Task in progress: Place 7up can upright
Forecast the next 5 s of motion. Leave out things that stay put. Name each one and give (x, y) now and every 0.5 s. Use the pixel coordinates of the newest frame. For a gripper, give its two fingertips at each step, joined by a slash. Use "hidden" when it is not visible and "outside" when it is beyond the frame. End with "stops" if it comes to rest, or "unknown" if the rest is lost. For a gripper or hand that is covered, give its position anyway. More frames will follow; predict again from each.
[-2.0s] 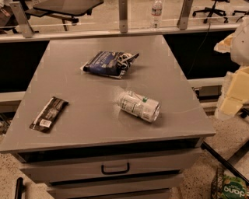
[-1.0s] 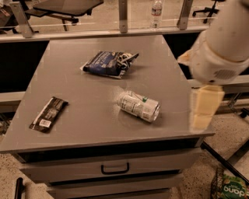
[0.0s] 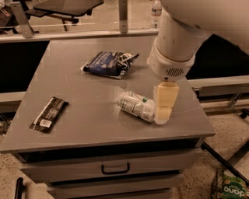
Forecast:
silver 7up can: (139, 106) (139, 106) (139, 106) (139, 106) (139, 106) (139, 106) (139, 107) (142, 99) (152, 83) (162, 66) (161, 69)
robot gripper with cream fingers: (160, 122)/(149, 62) (153, 118)/(148, 61) (146, 113)/(147, 59) (134, 119)/(141, 68) (127, 122)/(137, 73) (122, 122)/(133, 79) (123, 118)/(131, 87) (126, 109)/(132, 87) (135, 98)/(138, 75) (144, 82)/(147, 57) (145, 82)/(147, 58)

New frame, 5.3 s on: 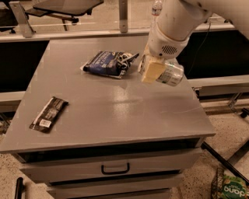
silver 7up can: (161, 71) (157, 75) (153, 79) (153, 74) (154, 65) (154, 64) (155, 63) (156, 67) (158, 73) (160, 77) (160, 79)
robot gripper with cream fingers: (146, 83)/(148, 59) (141, 83)/(143, 62) (135, 83)/(138, 65) (136, 78)/(138, 60) (136, 67)/(139, 50) (137, 63)/(141, 46) (140, 61)/(144, 44) (142, 64)/(146, 47) (145, 70)/(149, 54) (147, 72)/(151, 58) (147, 74)/(152, 59)

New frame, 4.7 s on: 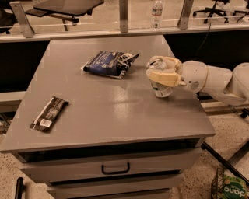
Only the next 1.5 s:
silver 7up can: (160, 78) (157, 79) (149, 79) (136, 81)
robot gripper with cream fingers: (147, 73)/(152, 59) (150, 78)/(155, 59) (158, 91)/(163, 59) (167, 95)/(178, 58)

